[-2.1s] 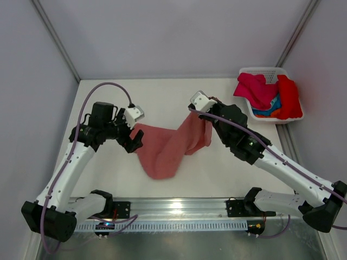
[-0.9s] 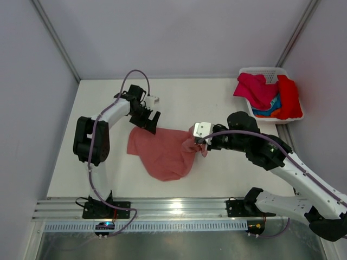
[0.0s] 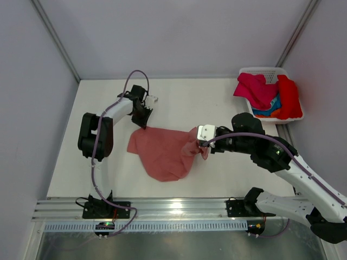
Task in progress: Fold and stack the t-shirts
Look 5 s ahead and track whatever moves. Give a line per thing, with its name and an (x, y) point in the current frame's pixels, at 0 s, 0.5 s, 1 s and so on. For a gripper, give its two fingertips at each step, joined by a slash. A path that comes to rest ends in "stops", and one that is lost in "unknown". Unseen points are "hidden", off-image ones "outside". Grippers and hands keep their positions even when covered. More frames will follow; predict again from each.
salmon pink t-shirt: (165, 151) (161, 134) (150, 125) (150, 156) (150, 156) (150, 156) (150, 156) (150, 151) (148, 117) (150, 135) (152, 147)
robot's left gripper: (145, 128)/(145, 128) (137, 95)/(137, 95) (98, 104)/(101, 105) (105, 114)/(123, 122) (125, 125)/(138, 131) (130, 140)/(140, 150) (132, 140)/(141, 150) (136, 145)/(136, 145) (119, 76)/(120, 76) (91, 121)/(108, 132) (100, 120)/(118, 132)
robot's right gripper: (199, 138)/(199, 138) (199, 129)/(199, 129) (199, 130)/(199, 130) (200, 137)/(200, 137) (200, 139)/(200, 139) (198, 141)/(198, 141) (198, 141)/(198, 141) (198, 141)/(198, 141) (198, 134)/(198, 134) (201, 146)/(201, 146) (201, 168)/(200, 147)

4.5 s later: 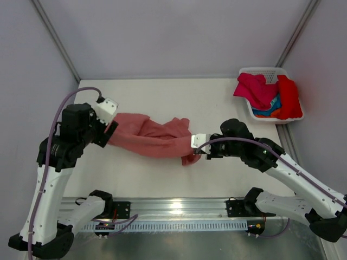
salmon pink t-shirt: (151, 137) (152, 147) (152, 156) (152, 156) (152, 156) (152, 156) (155, 143) (159, 125) (162, 129) (161, 137) (159, 123)
robot's left gripper: (91, 121)/(108, 132) (100, 120)/(118, 132) (109, 116)/(127, 123) (103, 122)/(121, 124) (107, 127)/(122, 128) (115, 130)/(125, 131) (116, 123)/(116, 123) (96, 87)/(96, 87) (100, 124)/(100, 124) (98, 133)/(98, 133) (96, 96)/(96, 96)
robot's right gripper: (201, 146)/(201, 146) (201, 168)/(200, 147) (184, 143)/(187, 132) (186, 135)/(191, 125) (180, 137)/(185, 125) (182, 135)/(182, 135) (187, 120)/(187, 120) (200, 80)/(200, 80) (208, 101)/(208, 101) (211, 130)/(211, 130) (214, 88)/(214, 88)

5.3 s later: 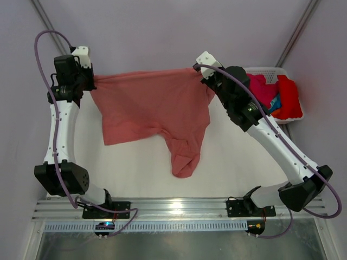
salmon pink t-shirt: (157, 111) (149, 94) (157, 114) (161, 141) (161, 147) (161, 147) (161, 147) (161, 147) (161, 147) (161, 147) (164, 145)
robot's left gripper: (92, 80)/(92, 80) (82, 64)/(82, 64) (96, 109)/(97, 109) (108, 141)/(121, 153) (110, 139)/(124, 148) (117, 144)/(127, 147) (120, 146)/(128, 148) (118, 146)/(126, 149) (123, 148)/(123, 148) (123, 146)/(123, 146) (120, 131)/(120, 131)
robot's right gripper: (214, 68)/(214, 68) (213, 47)/(213, 47) (222, 101)/(222, 101) (212, 151)/(213, 147) (210, 163)/(212, 148) (210, 166)/(212, 152) stops

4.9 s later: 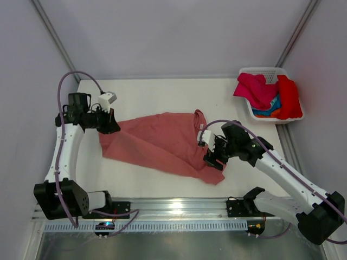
salmon pink t-shirt: (164, 145) (165, 145) (165, 145) (165, 145) (165, 145) (165, 145) (165, 146) (164, 143) (159, 121) (216, 119) (242, 139)
robot's left gripper: (120, 129)/(120, 129) (115, 134)/(115, 134) (115, 134)/(115, 134) (115, 136)/(115, 136) (114, 136)/(114, 136) (114, 137)/(114, 137) (115, 138)/(115, 138) (115, 138)/(115, 138) (100, 121)/(101, 121) (70, 88)/(70, 88) (114, 119)/(126, 123)
robot's right gripper: (207, 165)/(211, 151) (212, 167)/(215, 152) (213, 173)/(215, 159) (209, 165)/(209, 165) (209, 155)/(209, 155) (207, 168)/(208, 156) (207, 168)/(207, 161) (208, 160)/(208, 160) (224, 90)/(224, 90) (255, 64)/(255, 64) (238, 87)/(238, 87)

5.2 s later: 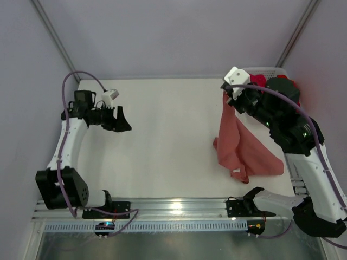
salmon pink t-shirt: (243, 147) (222, 154) (201, 160) (184, 166) (184, 166) (184, 166) (184, 166) (184, 167) (179, 163) (165, 150) (156, 148)
robot's left gripper: (122, 126)/(131, 128) (127, 126)/(136, 129) (125, 129)/(134, 133) (132, 126)/(140, 130) (161, 146)/(165, 152) (162, 143)/(168, 149) (163, 143)/(168, 148) (167, 150)/(170, 153) (168, 138)/(168, 138) (114, 94)/(114, 94) (111, 117)/(114, 119)
robot's right gripper: (226, 88)/(226, 88) (158, 102)/(158, 102) (165, 152)/(165, 152) (208, 154)/(208, 154) (211, 156)/(211, 156) (210, 157)/(210, 157) (209, 157)/(209, 157) (209, 156)/(209, 156) (210, 155)/(210, 155) (210, 152)/(210, 152) (210, 152)/(210, 152)

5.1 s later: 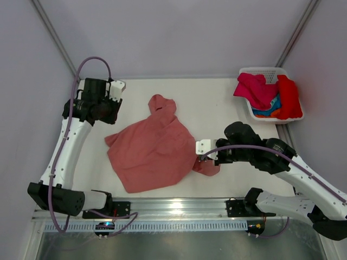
salmon pink t-shirt: (156, 149) (156, 146) (162, 139) (161, 139) (161, 139) (161, 139) (161, 139) (163, 135) stops
robot's left gripper: (112, 117)/(117, 119) (126, 138)/(137, 148) (131, 149)/(139, 161) (147, 160)/(152, 174) (151, 162)/(155, 176) (154, 169)/(157, 183) (155, 174)/(157, 183) (165, 169)/(166, 169) (150, 132)/(150, 133) (145, 139)/(145, 139) (132, 139)/(140, 140)
robot's right gripper: (210, 152)/(210, 152) (207, 118)/(207, 118) (207, 96)/(207, 96) (203, 99)/(203, 99) (203, 101)/(203, 101) stops

